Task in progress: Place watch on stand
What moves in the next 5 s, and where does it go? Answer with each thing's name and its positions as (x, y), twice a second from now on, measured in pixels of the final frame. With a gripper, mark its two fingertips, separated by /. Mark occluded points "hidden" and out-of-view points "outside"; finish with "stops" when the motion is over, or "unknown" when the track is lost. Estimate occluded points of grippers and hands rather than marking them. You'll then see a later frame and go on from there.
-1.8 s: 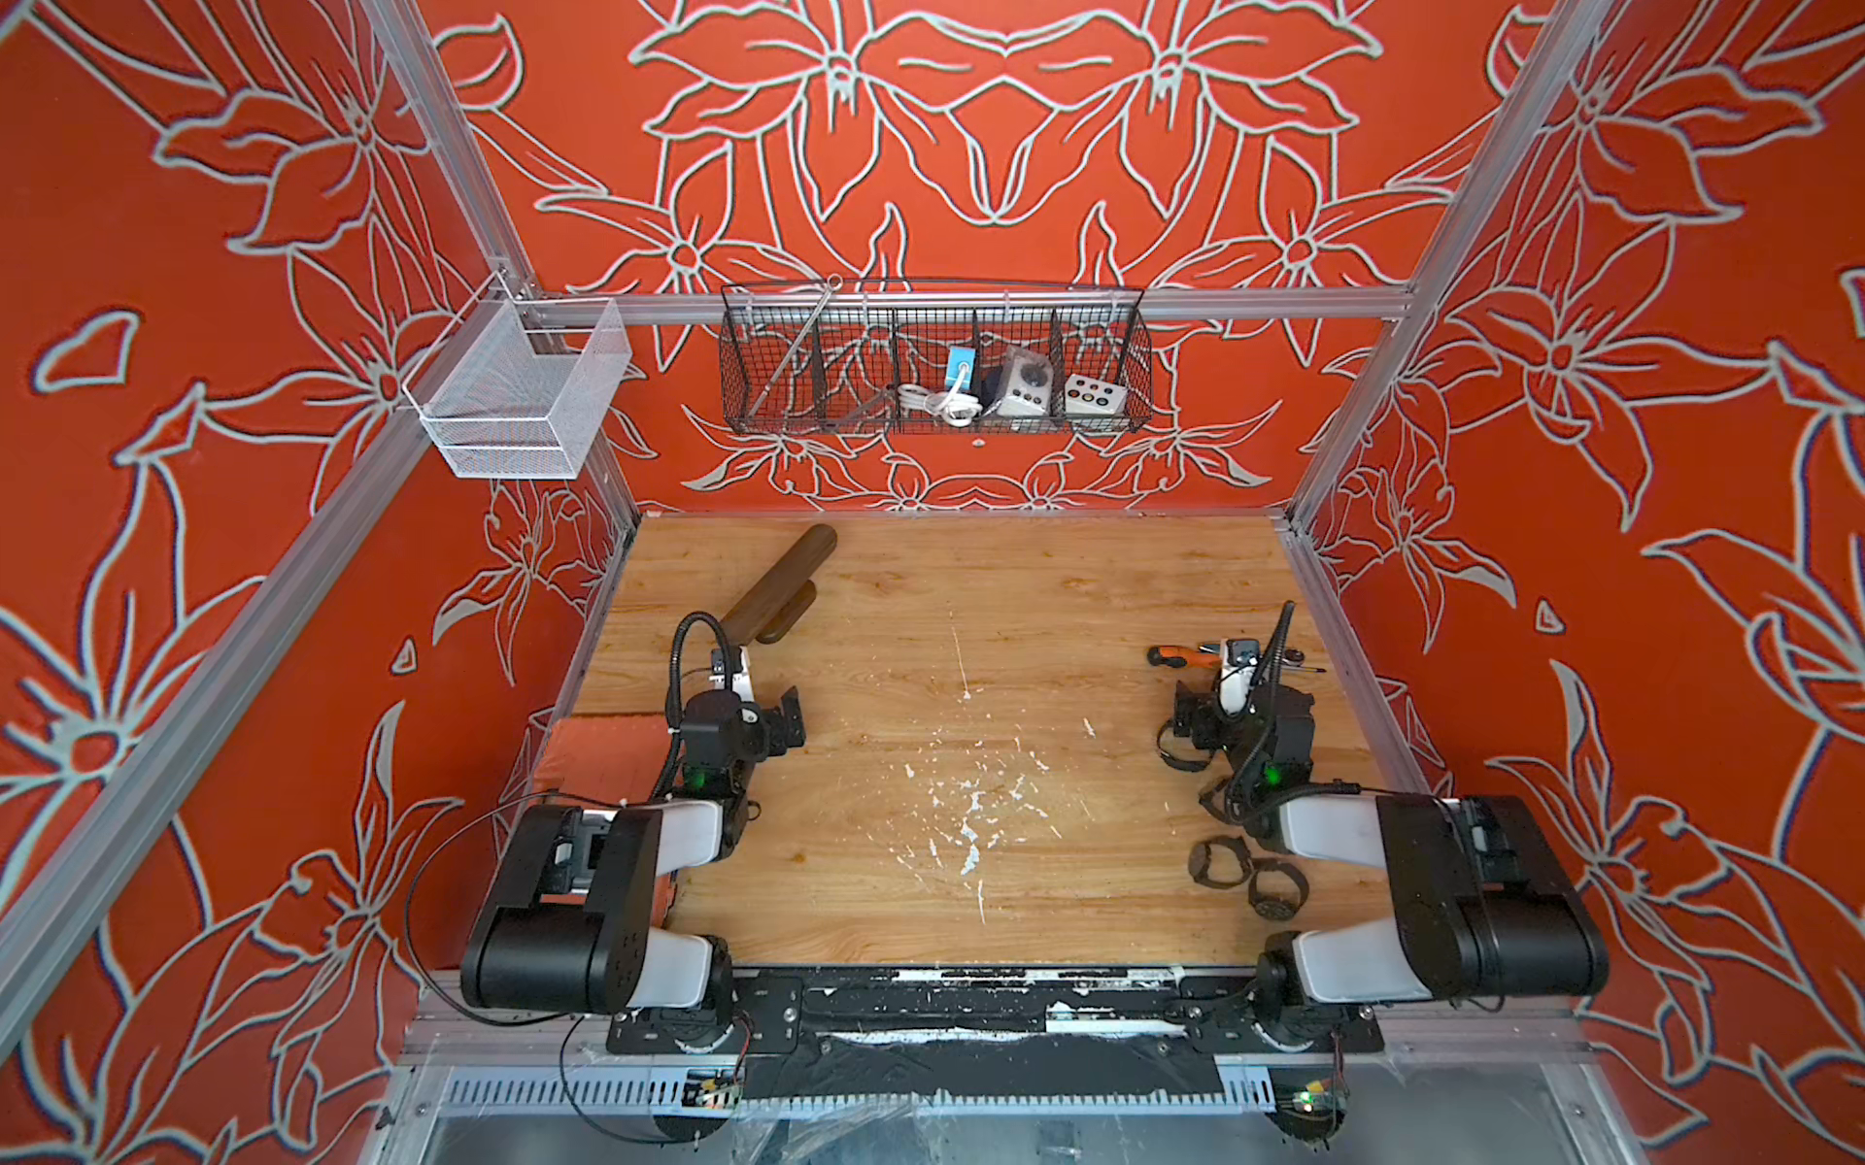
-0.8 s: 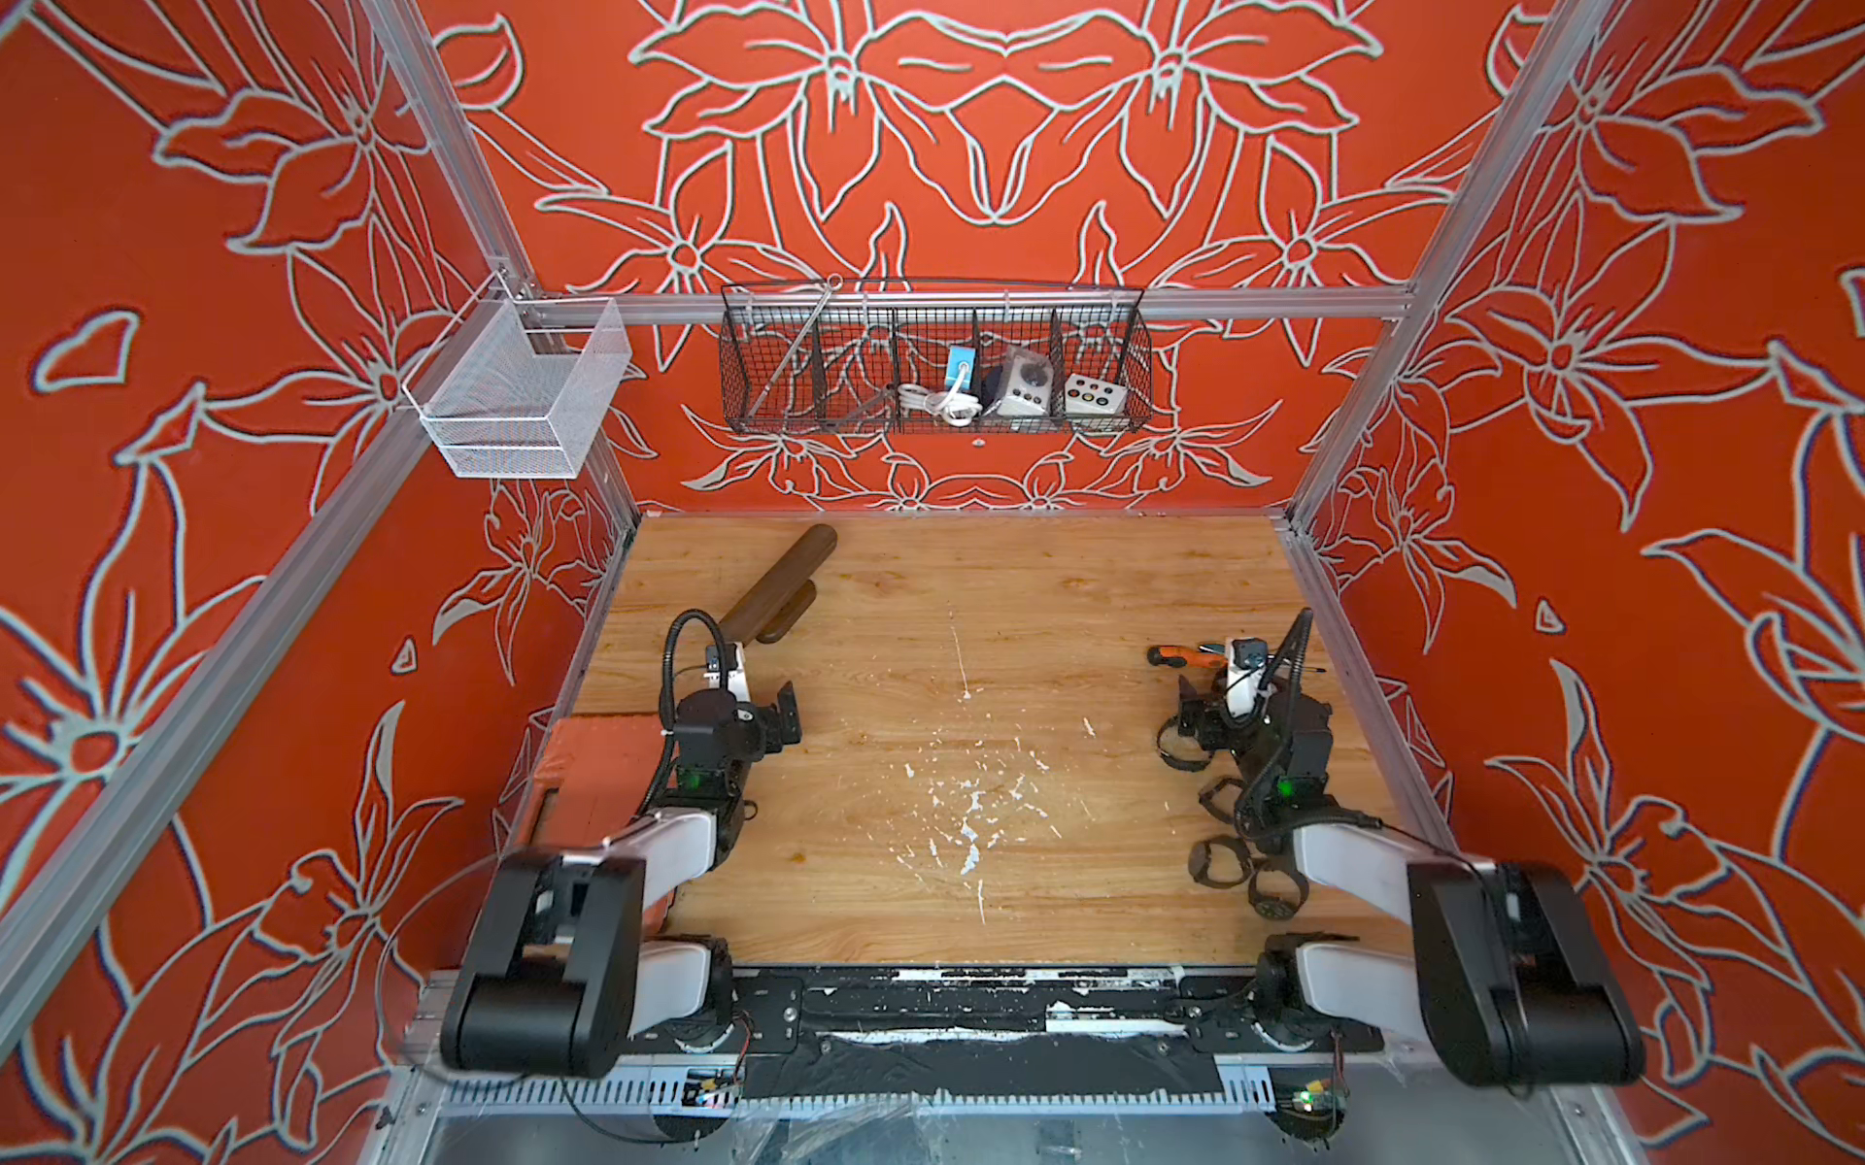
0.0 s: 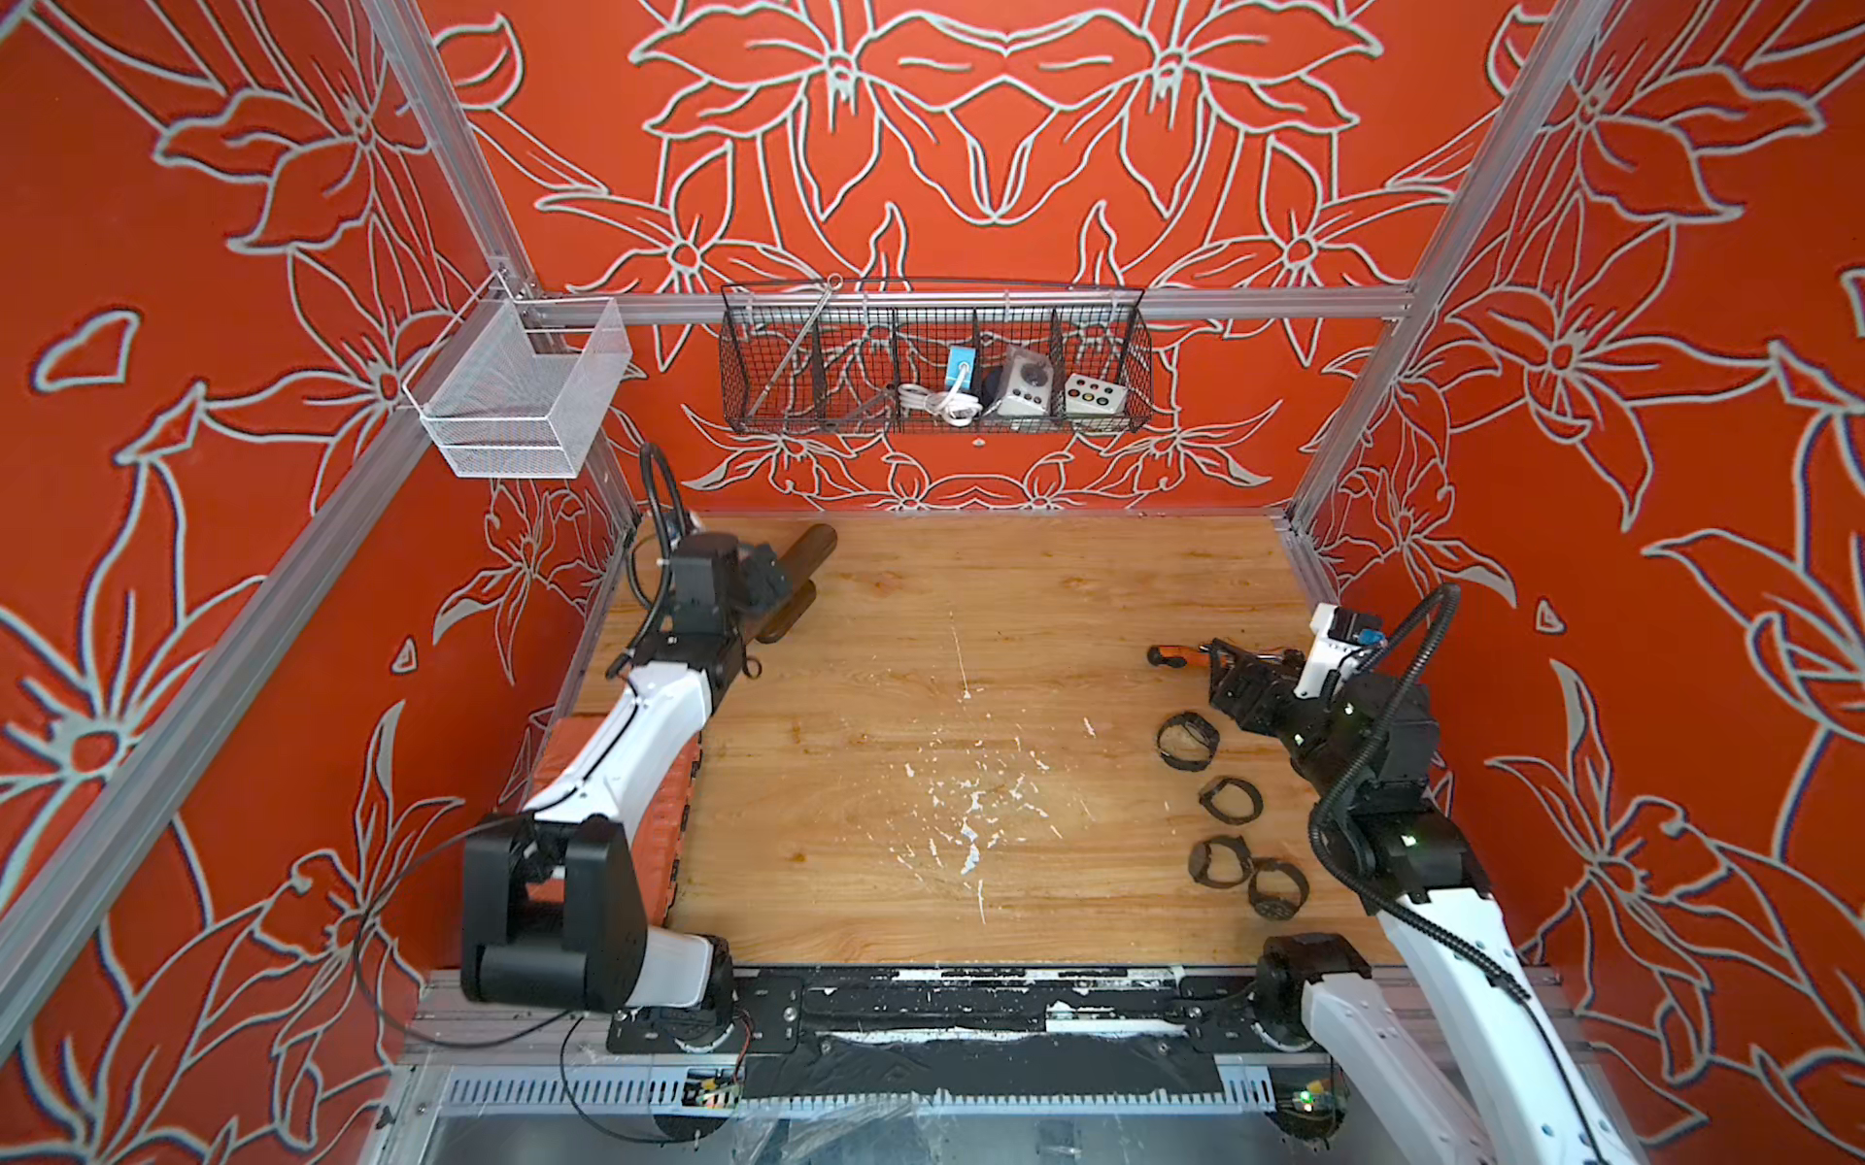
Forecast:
wooden watch stand: (778, 585) (778, 585) (779, 585) (784, 587) (798, 594) (884, 647) (982, 706) (1017, 738) stops
left gripper: (787, 597)/(775, 556) (821, 550)/(822, 510) (813, 578)/(831, 539) (802, 599)/(822, 566) (807, 609)/(825, 582) (890, 667)/(879, 641) (978, 727)/(968, 698) (1001, 757)/(999, 723) (997, 767)/(1017, 726) (979, 760)/(1020, 705) (905, 781)/(927, 718)
right gripper: (1215, 702)/(1212, 644) (1205, 736)/(1193, 680) (1213, 748)/(1199, 690) (1218, 758)/(1206, 699) (1218, 760)/(1206, 702) (1218, 768)/(1206, 709) (1217, 778)/(1206, 719) (1214, 785)/(1206, 724) (1208, 779)/(1206, 723) (1201, 767)/(1208, 719) (1199, 756)/(1207, 719)

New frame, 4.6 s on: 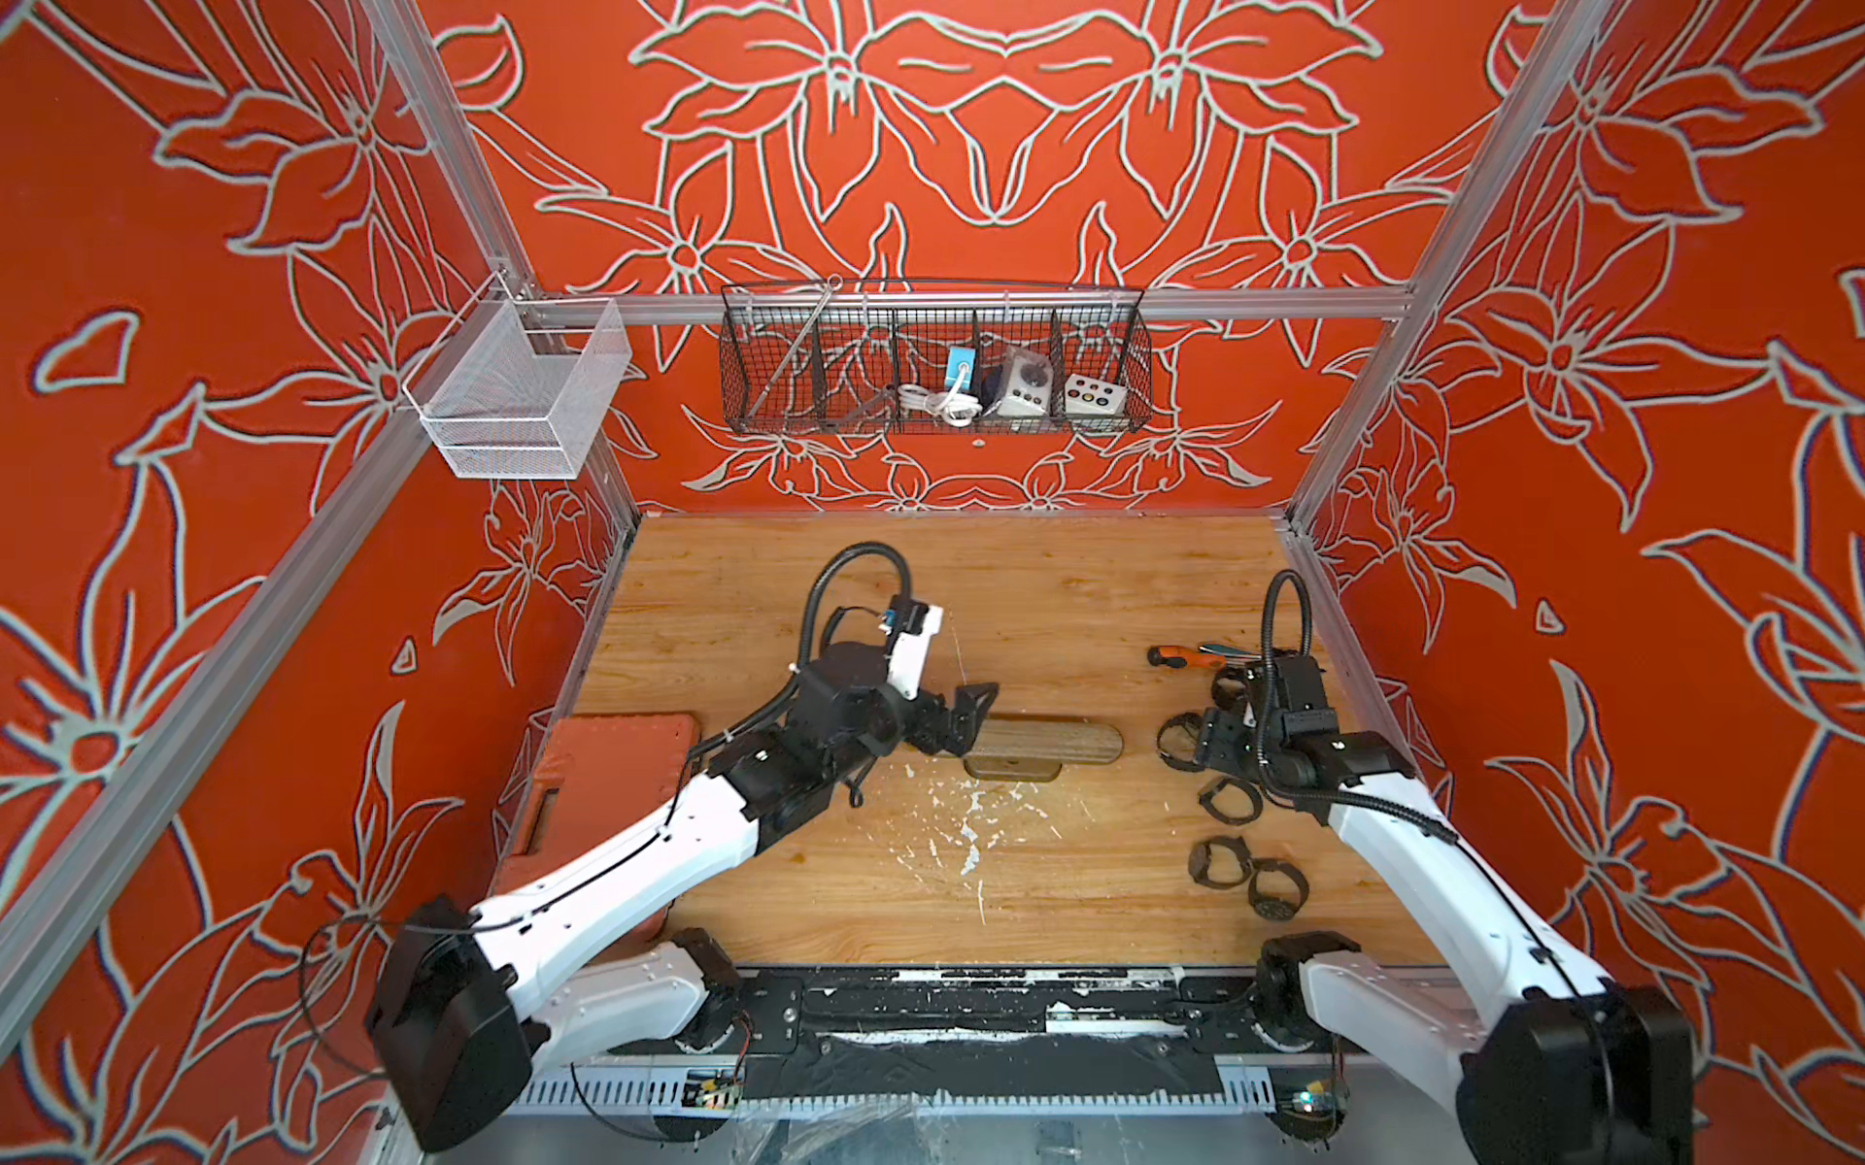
black wristwatch: (1186, 740) (1186, 740) (1184, 735) (1171, 706) (1119, 689) (1052, 687) (1029, 703) (1018, 717) (1021, 719) (1021, 721) (1027, 734)
left gripper: (965, 749)/(997, 687) (890, 790)/(909, 726) (883, 798)/(900, 736) (885, 798)/(902, 737) (900, 796)/(925, 736) (925, 797)/(962, 740) (957, 805)/(998, 754) (982, 790)/(1017, 746) (1008, 768)/(1030, 735) (1018, 762)/(1037, 727) (1029, 769)/(1044, 732)
right gripper: (1201, 766)/(1209, 719) (1198, 753)/(1207, 719) (1188, 749)/(1196, 719) (1180, 723)/(1185, 691) (1137, 707)/(1135, 676) (1079, 703)/(1071, 675) (1057, 713)/(1051, 686) (1044, 723)/(1039, 697) (1050, 727)/(1043, 701) (1054, 727)/(1057, 693) (1073, 737)/(1108, 702)

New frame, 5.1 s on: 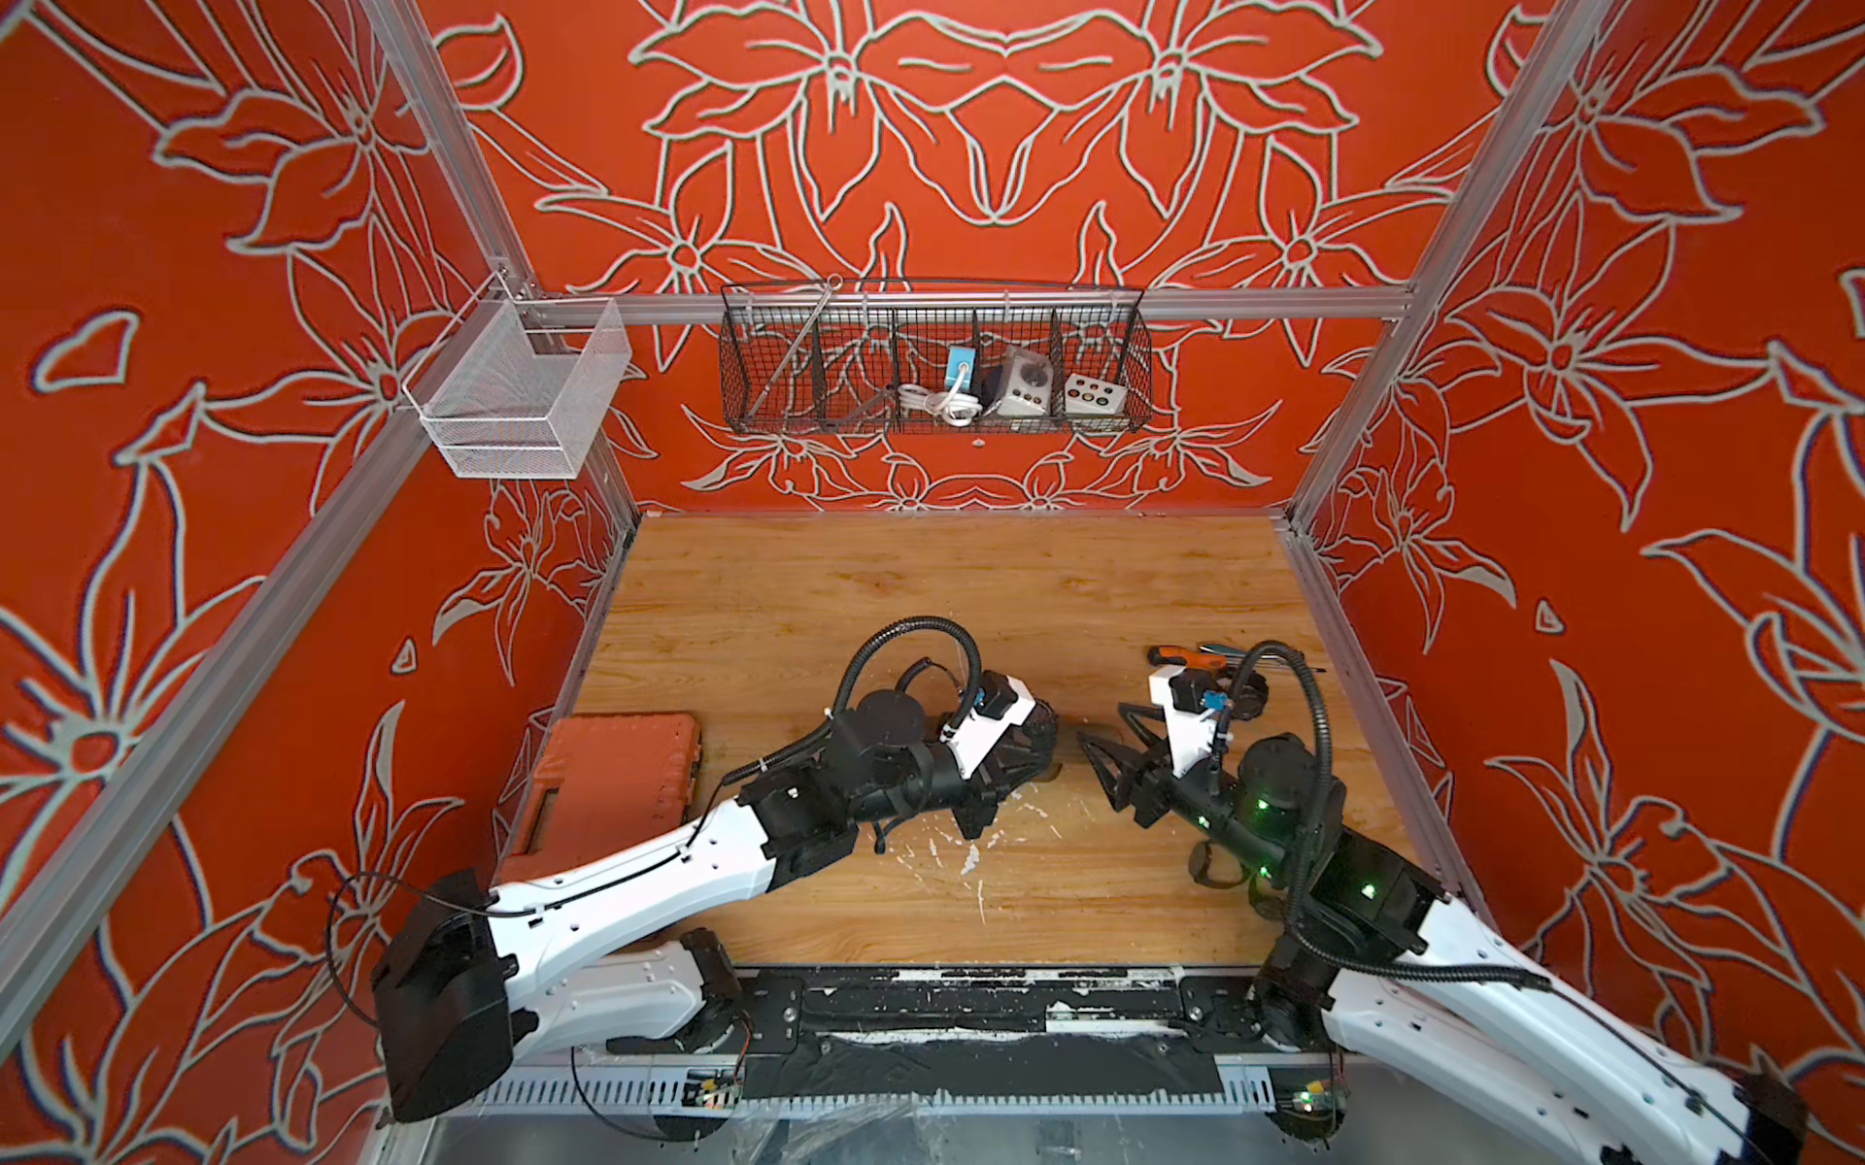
black wristwatch: (1029, 737) (1037, 775) (1056, 777) (1069, 778) (1072, 775) (1137, 740) (1137, 741) (1137, 743) (1120, 741) (1097, 742) (1065, 747)
left gripper: (1032, 772)/(1046, 734) (1035, 807)/(1058, 775) (1044, 809)/(1067, 777) (1052, 810)/(1075, 778) (1046, 815)/(1067, 775) (959, 804)/(991, 740) (950, 782)/(972, 734) (941, 760)/(953, 728) (949, 762)/(960, 732) stops
right gripper: (1078, 740)/(1119, 705) (1075, 754)/(1119, 722) (1079, 778)/(1099, 737) (1078, 786)/(1081, 749) (1075, 786)/(1078, 749) (1125, 757)/(1125, 722) (1126, 759)/(1126, 724) (1128, 760)/(1128, 725) (1111, 758)/(1110, 723) (1090, 760)/(1086, 725) (1060, 764)/(1054, 729)

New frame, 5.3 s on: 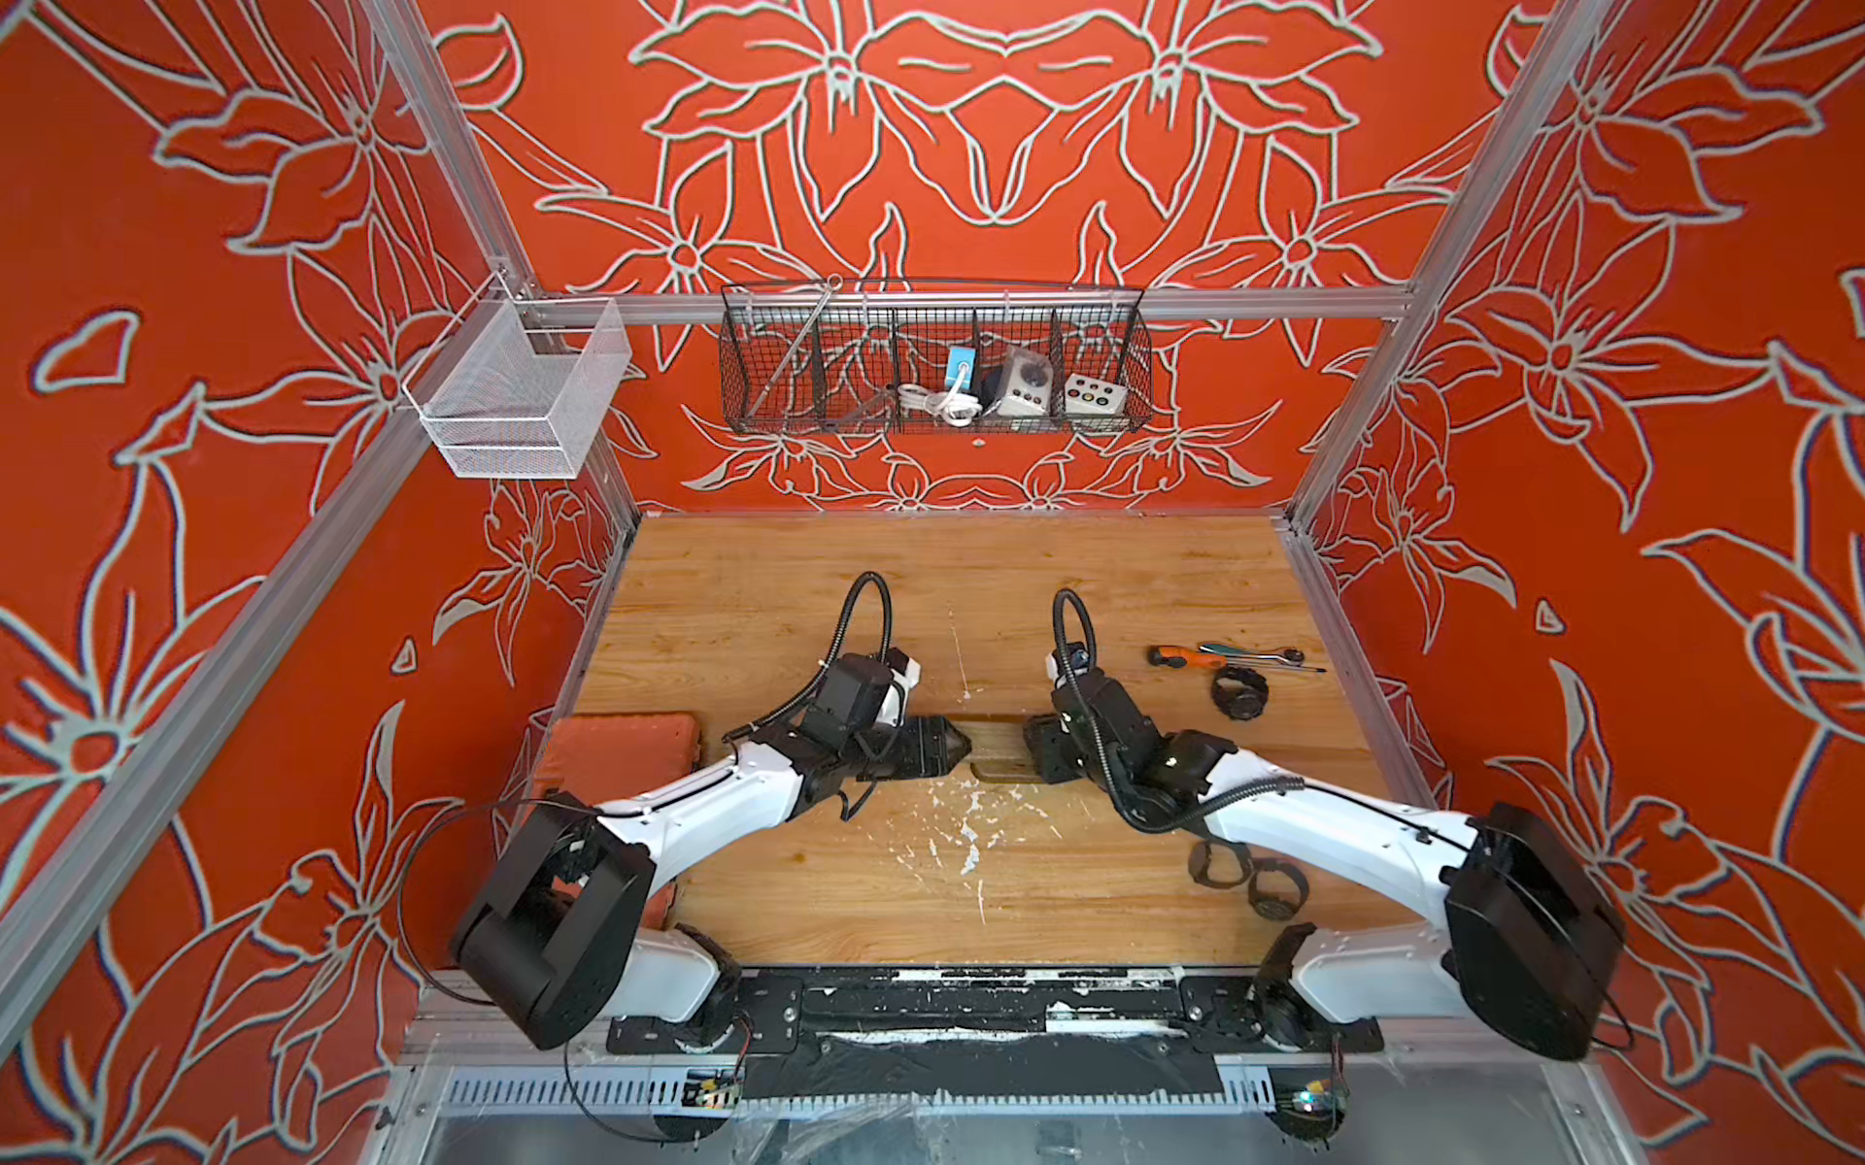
black wristwatch: (1239, 693) (1239, 693) (1239, 693) (1239, 693) (1238, 693) (1236, 694) (1235, 697) (1231, 699) (1220, 664) (1150, 667) (1089, 688)
left gripper: (956, 763)/(968, 737) (952, 764)/(963, 730) (917, 773)/(929, 726) (900, 782)/(914, 730) (891, 789)/(906, 734) (889, 789)/(903, 734) (889, 789)/(903, 734) (889, 789)/(903, 734) (905, 771)/(922, 715) (981, 766)/(1001, 715) (1025, 758)/(1041, 714)
right gripper: (1040, 766)/(1035, 731) (1041, 767)/(1033, 727) (1132, 725)/(1132, 679) (1190, 711)/(1192, 671) (1226, 708)/(1227, 676) (1225, 708)/(1227, 679) (1230, 707)/(1230, 682) (1233, 705)/(1233, 682) (1226, 675)/(1226, 649) (1167, 684)/(1166, 654) (1111, 707)/(1107, 676)

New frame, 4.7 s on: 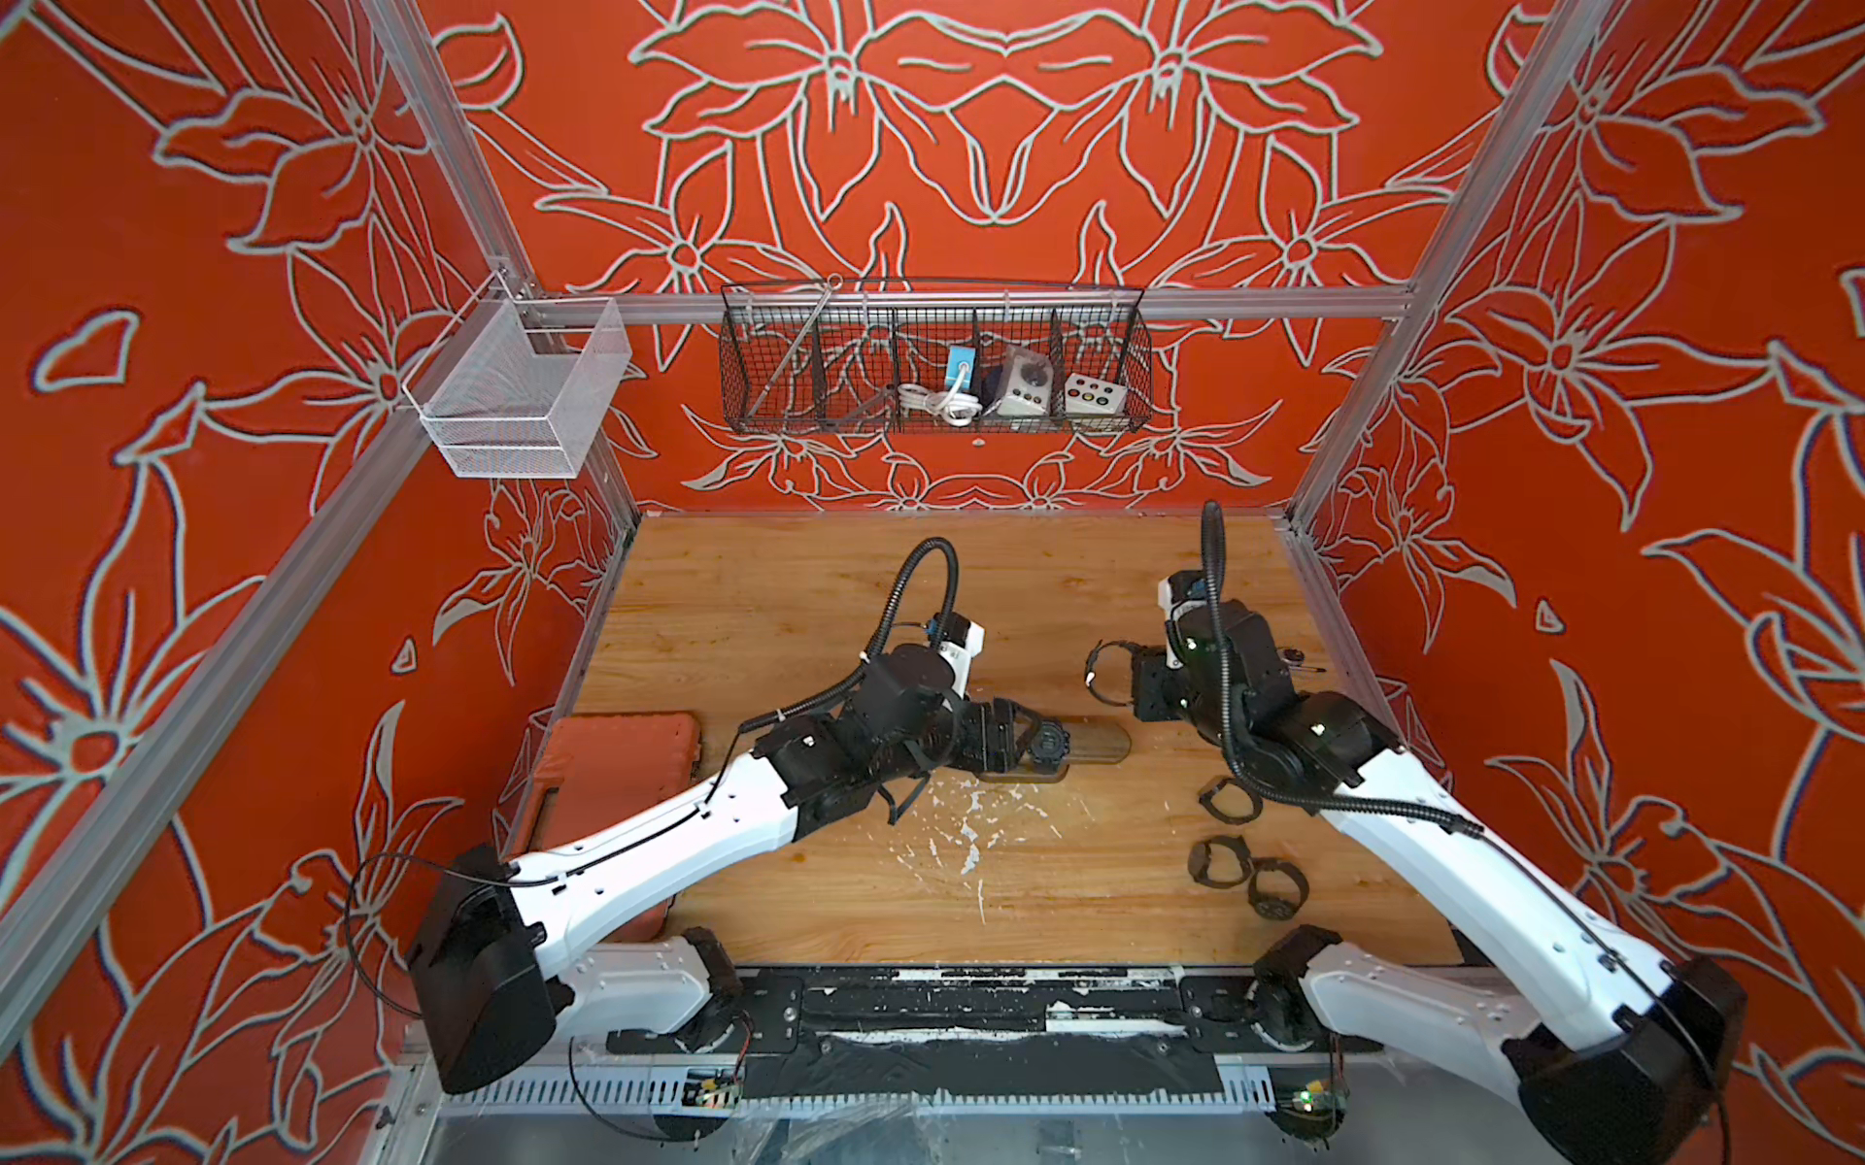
black wristwatch: (1116, 673) (1070, 698) (1048, 708) (1047, 707) (1048, 706) (1053, 709) (1055, 723) (1055, 732) (1055, 736) (1069, 730) (1131, 723)
left gripper: (1017, 766)/(1037, 716) (1029, 754)/(1044, 712) (1033, 740)/(1041, 707) (1029, 732)/(1035, 703) (1024, 728)/(1032, 701) (1023, 728)/(1032, 702) (1023, 738)/(1032, 712) (1023, 744)/(1032, 718) (1023, 748)/(1032, 719) (1016, 765)/(1036, 719) (926, 757)/(942, 705)
right gripper: (1139, 693)/(1137, 661) (1092, 716)/(1087, 686) (1067, 727)/(1063, 696) (1067, 732)/(1078, 698) (1071, 738)/(1107, 700) (1075, 744)/(1128, 702) (1066, 755)/(1106, 709) (1061, 757)/(1088, 715) (1061, 753)/(1075, 721) (1068, 747)/(1075, 718) (1121, 739)/(1124, 705)

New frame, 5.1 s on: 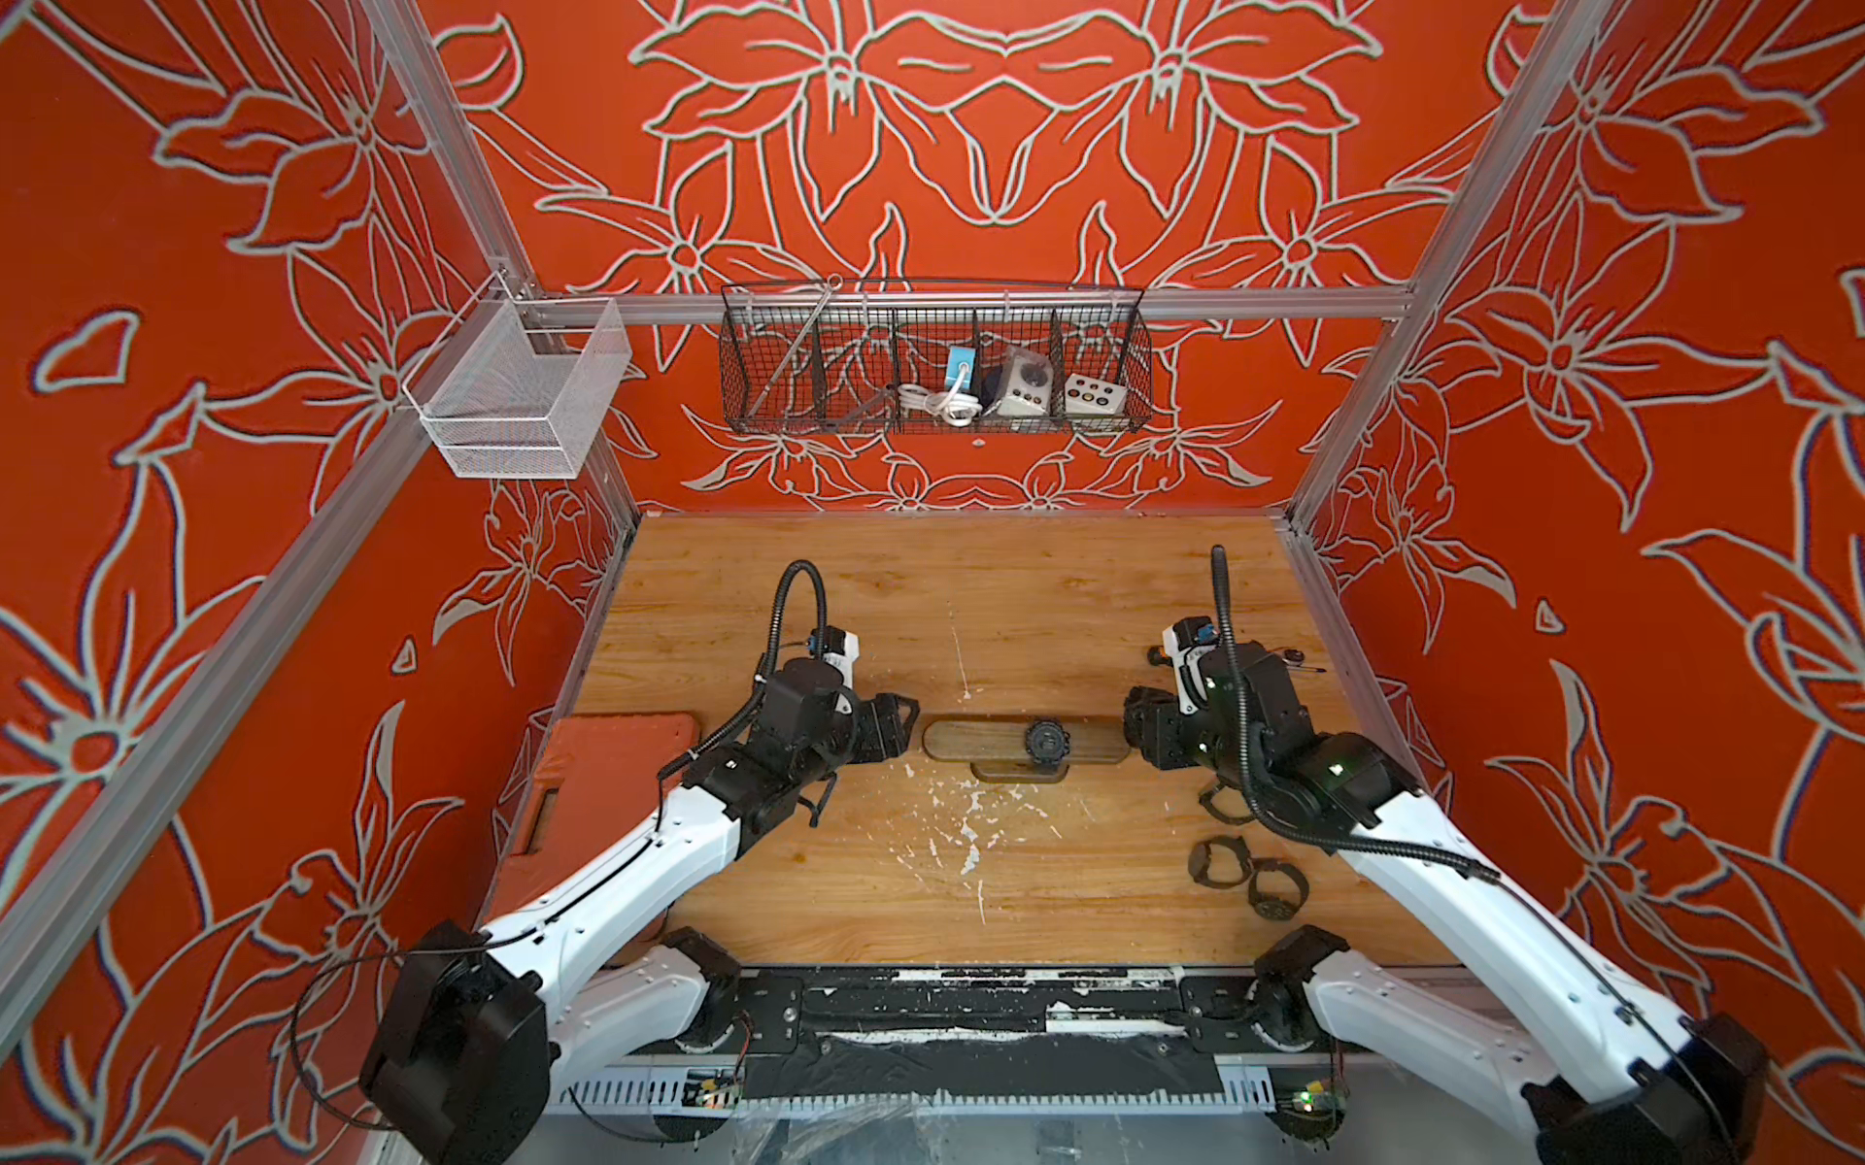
black wristwatch: (1145, 722) (1154, 737) (1135, 739) (1117, 744) (1111, 746) stops
left gripper: (903, 754)/(918, 702) (915, 760)/(930, 719) (931, 754)/(945, 725) (939, 756)/(951, 728) (942, 757)/(953, 728) (943, 757)/(954, 727) (944, 757)/(955, 726) (930, 763)/(942, 725) (902, 778)/(914, 730) (884, 795)/(895, 740) (880, 800)/(892, 745)
right gripper: (1134, 737)/(1137, 702) (1145, 754)/(1145, 719) (1127, 757)/(1123, 722) (1111, 761)/(1105, 726) (1109, 763)/(1102, 726) (1113, 763)/(1104, 720) (1117, 763)/(1106, 714) (1147, 763)/(1142, 711) (1192, 772)/(1198, 718) (1199, 794)/(1207, 736) (1189, 789)/(1195, 737)

